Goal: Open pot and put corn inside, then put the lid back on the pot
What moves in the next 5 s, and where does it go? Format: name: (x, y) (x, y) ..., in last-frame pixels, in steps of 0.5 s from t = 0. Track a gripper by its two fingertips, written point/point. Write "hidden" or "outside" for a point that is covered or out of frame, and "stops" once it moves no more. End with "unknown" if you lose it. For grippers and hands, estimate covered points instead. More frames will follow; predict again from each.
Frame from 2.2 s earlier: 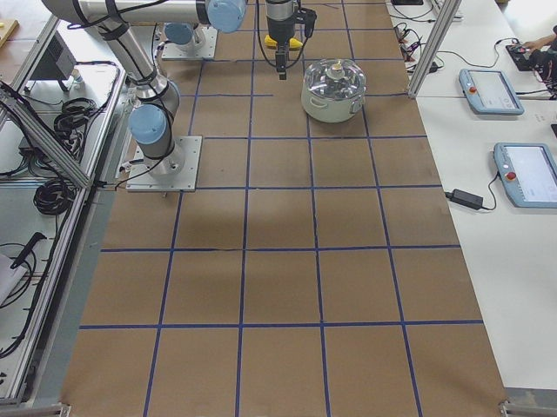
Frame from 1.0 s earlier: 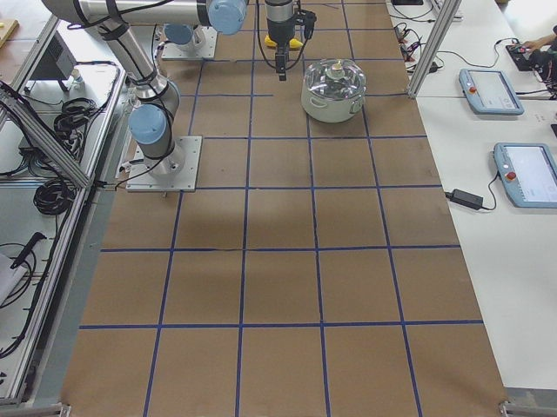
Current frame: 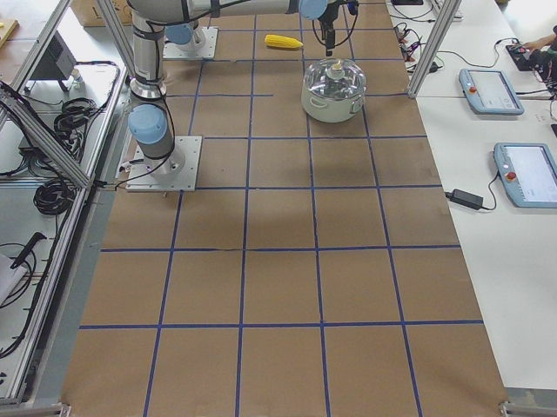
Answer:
glass pot lid: (335, 78) (335, 78) (335, 78) (335, 78) (335, 78) (335, 78) (334, 75) (333, 68) (324, 71) (313, 76) (304, 83)
robot's right gripper: (325, 42)/(329, 57) (333, 52)/(338, 67) (335, 59)/(339, 74) (336, 62)/(339, 77) (335, 64)/(339, 78) (335, 66)/(338, 78) (335, 69)/(338, 76) (333, 59)/(335, 66) (330, 50)/(332, 58) (316, 59)/(317, 70) (303, 69)/(303, 79)

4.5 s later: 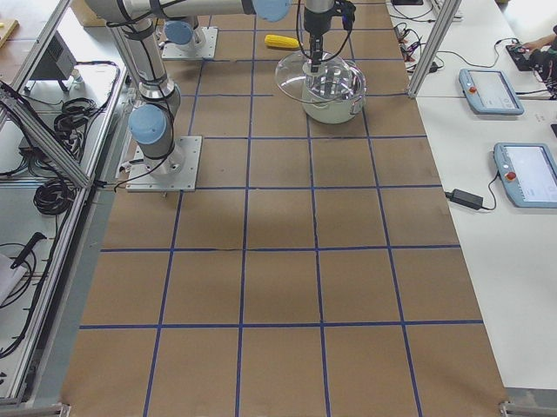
glass pot lid: (312, 76) (303, 84) (304, 85) (304, 84) (302, 81) stops
yellow corn cob: (283, 42) (283, 42) (283, 42) (283, 42) (283, 42) (283, 42) (283, 41) (282, 40) (282, 39) (284, 37) (287, 27)
robot's left gripper: outside outside outside/(306, 6) (297, 16)/(296, 28) (290, 28)/(288, 40) (290, 35)/(287, 47) (289, 33)/(287, 45) (288, 35)/(287, 46) (289, 39)/(288, 47) (290, 38)/(290, 43) (295, 27)/(295, 31)
robot's right gripper: (315, 61)/(315, 71) (303, 69)/(303, 79) (305, 72)/(305, 82) (306, 70)/(306, 81) (304, 65)/(304, 75) stops

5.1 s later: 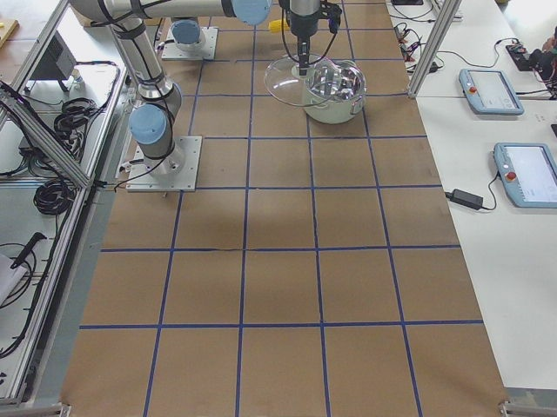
glass pot lid: (301, 80) (301, 81) (301, 82) (301, 82) (301, 84) (301, 85) (301, 93) (300, 100) (300, 100) (300, 100) (300, 95)
yellow corn cob: (288, 25) (294, 22) (300, 18) (305, 15) (320, 19) (335, 24) (336, 39) (337, 55) (336, 69) (334, 83) (332, 92)
robot's left gripper: (295, 26)/(295, 30) (295, 29)/(295, 33) (298, 28)/(298, 31) (310, 17)/(310, 21) (327, 15)/(327, 19) (339, 25)/(339, 29) (342, 43)/(343, 47) (346, 55)/(346, 60) (349, 59)/(349, 68) (347, 52)/(347, 69) (355, 37)/(356, 53)
robot's right gripper: (303, 65)/(303, 75) (303, 67)/(303, 77) (303, 67)/(303, 77) (303, 67)/(303, 77) (303, 68)/(303, 78) (303, 72)/(303, 81) (303, 82)/(303, 92) stops

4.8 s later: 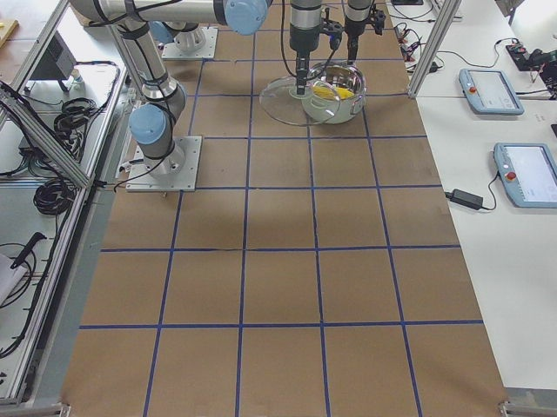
glass pot lid: (299, 100) (300, 87) (301, 75) (307, 69) (316, 69) (326, 69) (328, 73) (331, 76) (334, 79) stops
robot's left gripper: (350, 46)/(351, 62) (360, 19)/(363, 34) outside/(360, 7) outside outside outside outside outside outside outside outside
robot's right gripper: (302, 85)/(301, 94) (300, 80)/(299, 89) (299, 61)/(299, 70) (310, 55)/(312, 63) (321, 55)/(324, 63) (324, 58)/(327, 66) (328, 64)/(331, 71) (331, 67)/(333, 75) (331, 68)/(334, 76) (337, 67)/(340, 75) (337, 68)/(340, 76)

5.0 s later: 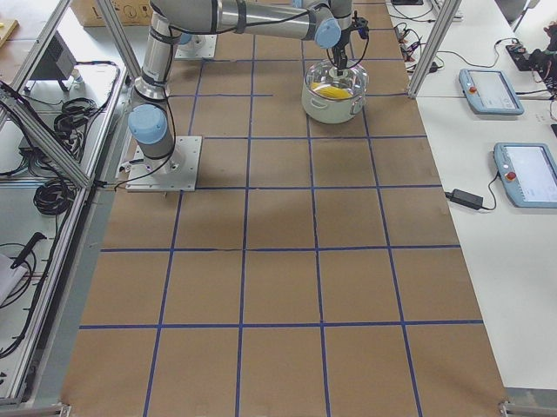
robot's right gripper: (337, 68)/(340, 76) (337, 67)/(341, 76) (337, 68)/(340, 76) (336, 70)/(339, 77) (336, 69)/(338, 77) (338, 68)/(341, 76) (337, 67)/(340, 75) (336, 67)/(338, 75) (336, 65)/(340, 75) (341, 61)/(344, 72) (346, 56)/(350, 71)

